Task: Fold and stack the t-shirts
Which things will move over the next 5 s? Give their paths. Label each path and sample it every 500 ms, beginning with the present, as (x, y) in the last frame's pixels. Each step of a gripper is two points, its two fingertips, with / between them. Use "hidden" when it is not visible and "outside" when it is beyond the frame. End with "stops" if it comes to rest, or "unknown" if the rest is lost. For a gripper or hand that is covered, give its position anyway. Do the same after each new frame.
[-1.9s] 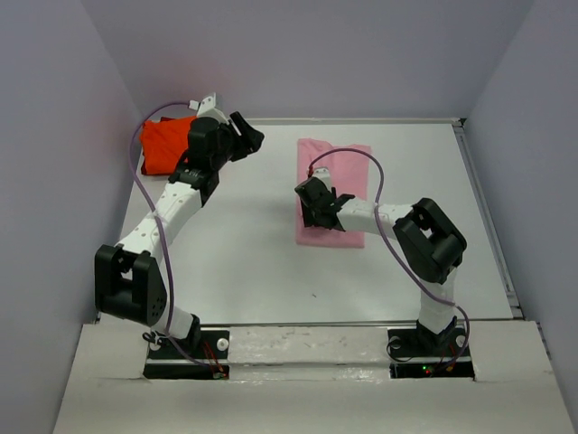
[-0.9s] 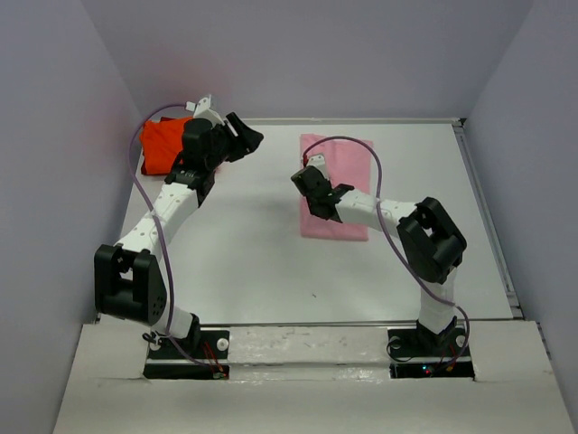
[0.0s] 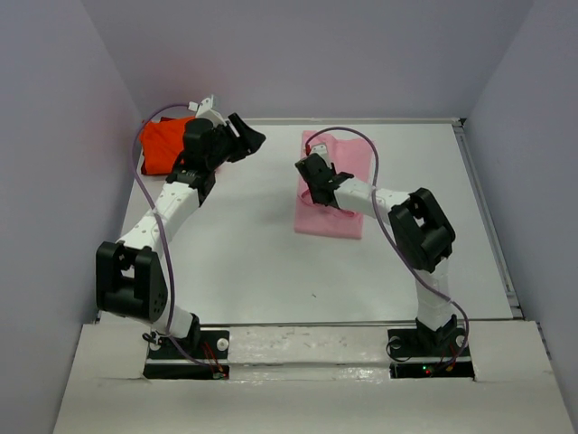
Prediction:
robot's right gripper: (322, 192)/(333, 189) (329, 198)/(340, 195) (327, 210)/(337, 207) (326, 211)/(336, 207) (326, 202)/(337, 198) (328, 192)/(339, 188) (334, 173)/(345, 169) (341, 158)/(351, 154) (346, 145)/(358, 141) (329, 204)/(340, 200) (325, 210)/(336, 207)

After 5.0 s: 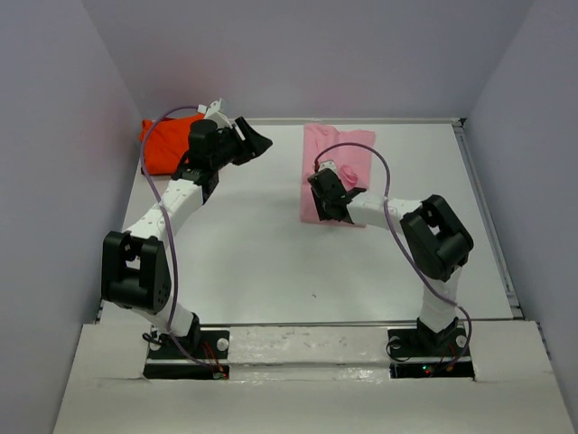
robot's left gripper: (258, 147)/(271, 142) (258, 147)/(271, 142) (257, 147)/(271, 142) (257, 147)/(271, 142) (257, 147)/(270, 142) (290, 180)/(303, 176) (289, 213)/(303, 209) (292, 210)/(306, 206) (300, 204)/(313, 200) (306, 208)/(318, 205) (309, 209)/(312, 209)
robot's right gripper: (325, 210)/(336, 207) (322, 195)/(334, 192) (342, 188)/(354, 187) (344, 179)/(355, 178) (349, 173)/(360, 171) (354, 200)/(367, 201) (350, 217)/(370, 220) (360, 215)/(380, 220) (361, 214)/(379, 218) (361, 213)/(378, 217) (361, 209)/(372, 211)

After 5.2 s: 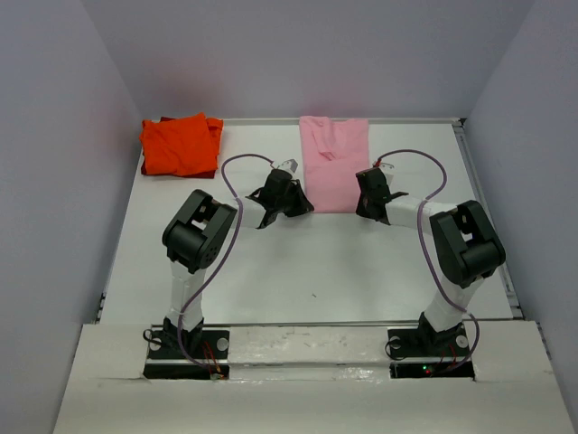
pink t-shirt: (335, 165) (331, 173) (329, 209) (331, 220) (330, 213) (330, 201) (329, 188) (330, 176) (335, 159) stops
robot's left gripper: (313, 208)/(313, 208) (307, 218)/(307, 218) (296, 256)/(296, 256) (291, 249)/(291, 249) (296, 243)/(296, 243) (303, 201)/(303, 201) (298, 186)/(298, 186) (307, 160)/(307, 160) (308, 136)/(308, 136) (276, 150)/(294, 143) (276, 131)/(297, 126)
robot's right gripper: (365, 210)/(365, 210) (361, 218)/(361, 218) (340, 261)/(340, 261) (347, 267)/(347, 267) (350, 253)/(350, 253) (352, 227)/(352, 227) (364, 193)/(364, 193) (368, 178)/(368, 178) (372, 138)/(372, 138) (354, 144)/(376, 147) (355, 142)/(379, 143)

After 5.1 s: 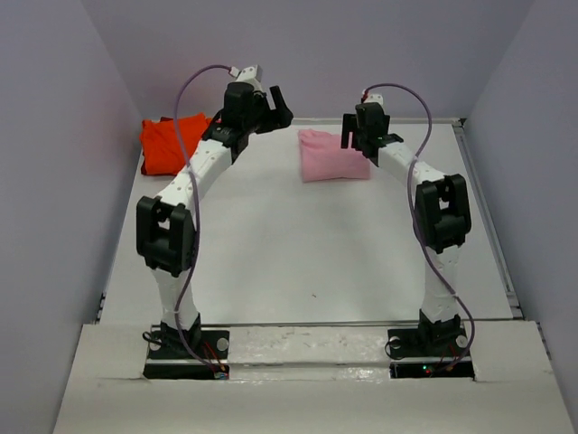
pink t-shirt: (334, 156) (334, 156) (323, 192) (319, 215) (321, 218) (321, 218) (321, 217) (320, 216) stops
robot's left gripper: (267, 120)/(291, 116) (245, 152)/(270, 149) (234, 151)/(257, 144) (236, 151)/(259, 145) (238, 153)/(260, 147) (244, 155)/(265, 149) (244, 155)/(265, 149) (252, 175)/(271, 166) (264, 213)/(281, 202) (273, 218)/(286, 204) (283, 221)/(294, 207)
robot's right gripper: (348, 140)/(372, 140) (317, 161)/(339, 160) (305, 195)/(327, 192) (305, 226)/(328, 221) (299, 220)/(322, 202) (319, 252)/(333, 228) (313, 241)/(316, 235) (311, 237)/(311, 237) (312, 226)/(312, 226) stops

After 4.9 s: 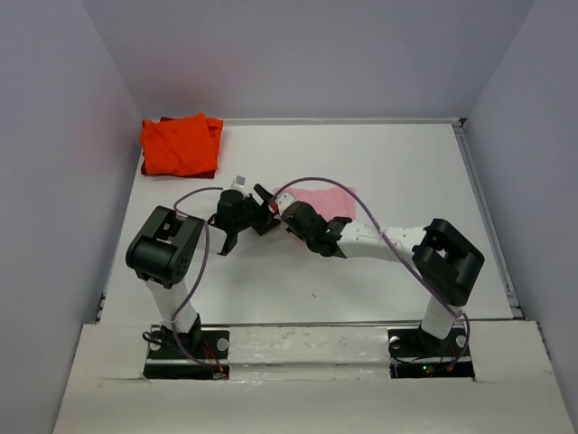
pink t-shirt: (316, 213) (316, 213) (317, 211) (301, 179) (274, 155) (252, 145) (242, 136) (230, 128) (217, 124) (209, 121) (200, 122)
robot's left gripper: (280, 218)/(291, 205) (290, 220)/(301, 206) (299, 212)/(299, 212) (285, 173)/(285, 173) (243, 154)/(243, 154) (232, 136)/(232, 136) (231, 120)/(231, 120) (228, 113)/(228, 113) (207, 105)/(207, 105) (206, 104)/(206, 104) (182, 108)/(182, 108)
robot's right gripper: (314, 225)/(314, 225) (314, 225)/(314, 225) (314, 227)/(315, 225) (312, 262)/(333, 247) (297, 288)/(317, 272) (289, 289)/(308, 273) (286, 289)/(306, 274) (281, 289)/(301, 273) (276, 287)/(296, 272) (272, 285)/(292, 270) (271, 285)/(291, 269)

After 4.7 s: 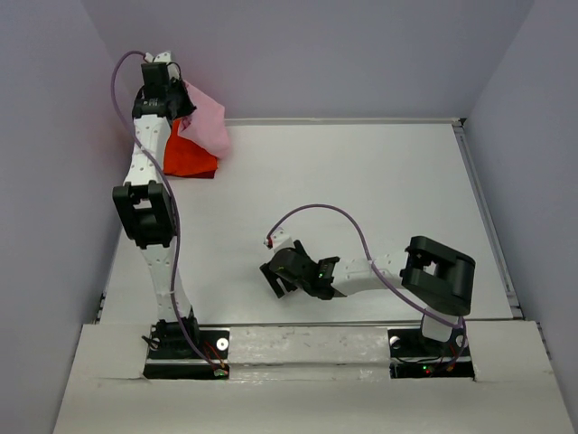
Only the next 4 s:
pink t-shirt: (204, 121) (197, 123) (192, 134) (183, 139) (179, 142) stops
robot's left gripper: (193, 107)/(193, 107) (178, 112)/(178, 112) (166, 128)/(166, 128) (153, 143)/(157, 142) (136, 152)/(154, 141) (124, 122)/(143, 109) (186, 89)/(208, 80) (265, 162)/(289, 164) (242, 175)/(272, 179)
robot's right gripper: (272, 285)/(291, 270) (271, 285)/(290, 269) (271, 285)/(290, 269) (271, 285)/(290, 269) (270, 284)/(290, 269) (270, 284)/(289, 269) (271, 285)/(290, 269) (290, 261)/(313, 248) (351, 197)/(377, 200)

